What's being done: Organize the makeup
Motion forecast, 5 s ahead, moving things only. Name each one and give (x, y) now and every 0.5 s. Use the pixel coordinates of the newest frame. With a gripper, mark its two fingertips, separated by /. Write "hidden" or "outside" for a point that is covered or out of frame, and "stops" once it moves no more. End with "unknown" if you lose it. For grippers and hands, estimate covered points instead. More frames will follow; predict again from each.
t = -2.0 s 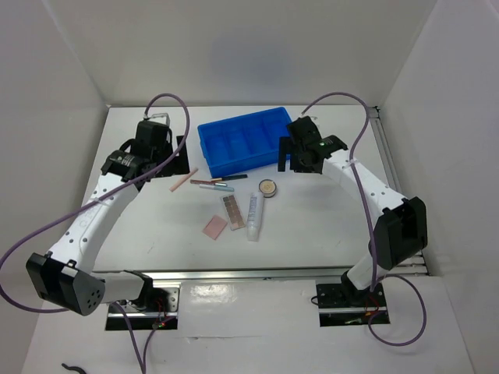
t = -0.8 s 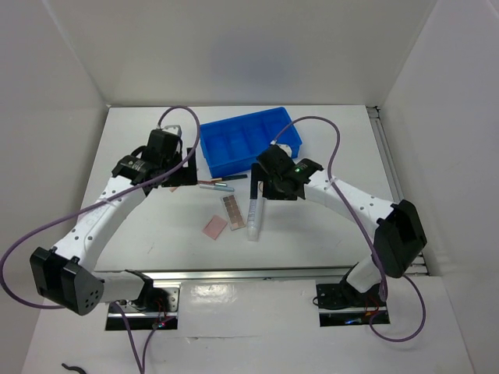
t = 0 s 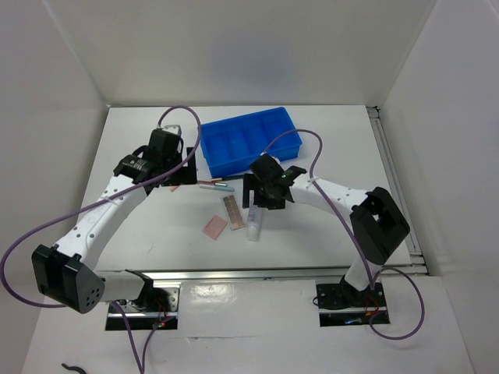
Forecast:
white cosmetic bottle: (255, 216) (257, 217) (254, 178) (262, 129) (263, 133) (264, 138) stops
round powder jar: hidden hidden (267, 188) (267, 188) (267, 188) (267, 188) (267, 188) (267, 188) (266, 189) (268, 176) (275, 141)
robot's right gripper: (245, 206)/(268, 208) (250, 214)/(262, 215) (248, 180)/(260, 180) (256, 116)/(267, 114) (256, 128)/(267, 126) (253, 129)/(273, 125) (267, 151)/(292, 153) (259, 185)/(282, 186) (257, 192)/(273, 191) (261, 182)/(279, 180) (270, 140)/(286, 142)

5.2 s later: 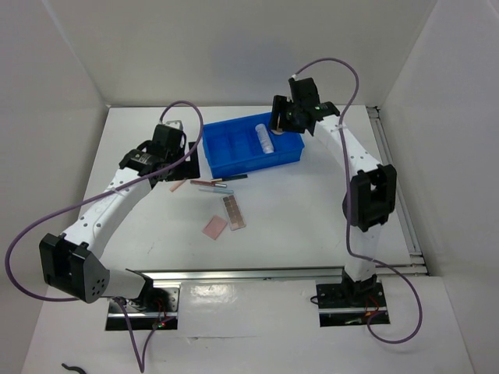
round powder jar: (278, 126) (282, 127) (284, 137) (286, 137) (286, 137) (286, 137) (286, 137) (286, 137) hidden hidden hidden
brown eyeshadow palette: (233, 212) (233, 212) (233, 212) (233, 212) (233, 212) (233, 212) (233, 212) (235, 212) (258, 181) (280, 139) (283, 133)
robot's left gripper: (170, 175)/(196, 172) (168, 175)/(194, 172) (168, 177)/(194, 175) (166, 175)/(192, 172) (161, 174)/(187, 169) (158, 173)/(185, 168) (156, 173)/(184, 168) (156, 175)/(183, 170) (156, 178)/(184, 173) stops
robot's right gripper: (270, 127)/(286, 129) (275, 126)/(291, 128) (272, 124)/(291, 127) (253, 170)/(274, 167) (228, 212)/(249, 204) (225, 201)/(246, 193) (225, 212)/(245, 204) (229, 214)/(241, 208) (249, 204)/(263, 198) (275, 125)/(290, 123) (278, 129)/(291, 126)

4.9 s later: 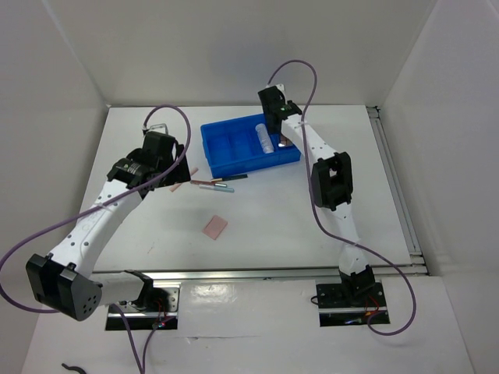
pink square compact: (214, 227) (214, 227) (214, 227) (214, 227) (214, 227) (211, 226) (211, 226) (214, 226) (244, 189) (276, 122) (281, 118)
robot's left gripper: (157, 179)/(184, 174) (159, 180)/(186, 175) (158, 179)/(185, 175) (150, 182)/(177, 175) (136, 181)/(164, 170) (136, 181)/(164, 170) (136, 180)/(163, 169) (137, 180)/(165, 169) (147, 179)/(175, 171) (154, 179)/(181, 173) (155, 179)/(182, 173)
robot's right gripper: (278, 130)/(291, 127) (276, 127)/(292, 123) (276, 128)/(281, 127) (204, 204)/(227, 195) (205, 228)/(229, 226) (196, 224)/(219, 224) (201, 225)/(220, 222) (207, 226)/(221, 222) (236, 193)/(251, 191) (271, 112)/(286, 114) (278, 113)/(292, 114)

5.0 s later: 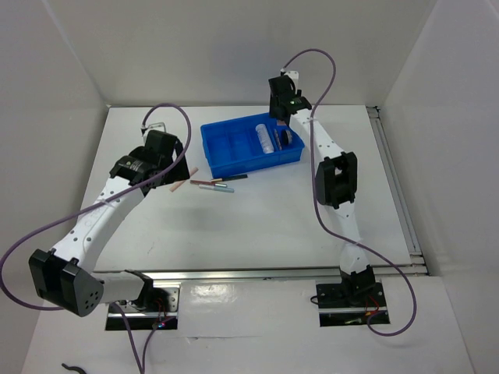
peach makeup stick: (184, 179) (184, 179) (184, 179) (184, 179) (184, 179) (180, 177) (177, 170) (196, 134) (226, 137) (219, 151) hidden
robot's left gripper: (155, 179)/(182, 173) (156, 178)/(183, 172) (158, 178)/(184, 172) (164, 189)/(184, 187) (163, 183)/(184, 181) (169, 178)/(185, 176) (175, 177)/(175, 177) (196, 137)/(196, 137) (226, 138)/(229, 137) (211, 140)/(223, 136) (197, 185)/(210, 180)
robot's right gripper: (278, 113)/(292, 114) (273, 110)/(292, 111) (281, 113)/(286, 113) (287, 111)/(304, 114) (294, 134)/(310, 137) (293, 135)/(310, 137) (293, 135)/(310, 138) (293, 136)/(309, 138) (293, 140)/(310, 143) (294, 140)/(310, 143) (293, 146)/(309, 149)

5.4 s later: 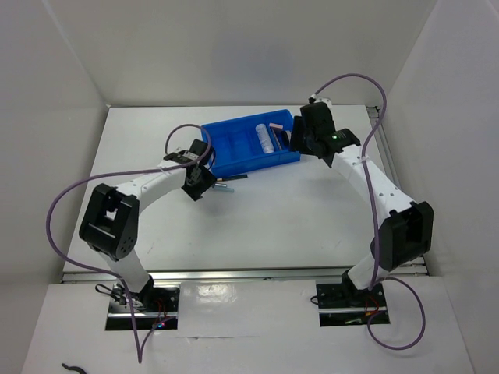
light blue makeup pen: (217, 189) (217, 189) (217, 188) (218, 186) (217, 190) (216, 195) hidden hidden hidden (206, 181) (216, 140)
robot's left gripper: (201, 196)/(211, 186) (200, 196)/(207, 187) (203, 194)/(209, 186) (202, 193)/(210, 183) (189, 185)/(199, 172) (181, 206)/(192, 193) (176, 208)/(187, 194) (166, 206)/(177, 192) (162, 204)/(172, 190) stops
robot's right gripper: (293, 145)/(310, 147) (294, 146)/(311, 148) (294, 147)/(311, 148) (294, 148)/(311, 149) (262, 176)/(273, 172) (228, 217)/(239, 206) (217, 212)/(227, 201) (218, 213)/(222, 208) (216, 218)/(218, 216) (215, 188)/(216, 186) (220, 141)/(222, 140)

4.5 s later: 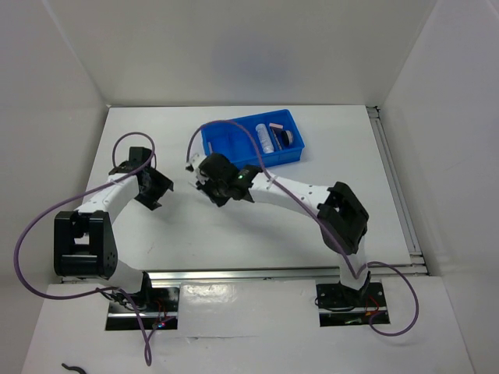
light blue makeup pen: (204, 191) (215, 138) (218, 151) (218, 154) stops
red lip gloss with silver cap: hidden (212, 184) (211, 186) (210, 187) (210, 187) (207, 191) (193, 194) (207, 132) (221, 146) (228, 151) hidden
robot's left gripper: (160, 204)/(171, 190) (162, 201)/(173, 187) (168, 203)/(183, 185) (190, 186)/(203, 170) (196, 189)/(207, 176) (196, 191)/(201, 185) (184, 188)/(185, 187) (203, 117)/(205, 116) (216, 135)/(221, 134) (204, 132)/(222, 127) (179, 162)/(197, 157)
robot's right gripper: (214, 199)/(216, 198) (220, 138)/(222, 137) (217, 152)/(231, 148) (230, 152)/(246, 147) (244, 147)/(261, 144) (245, 150)/(261, 147) (246, 146)/(262, 143) (248, 146)/(264, 142) (259, 145)/(275, 142) (240, 176)/(256, 168) (222, 189)/(238, 178)

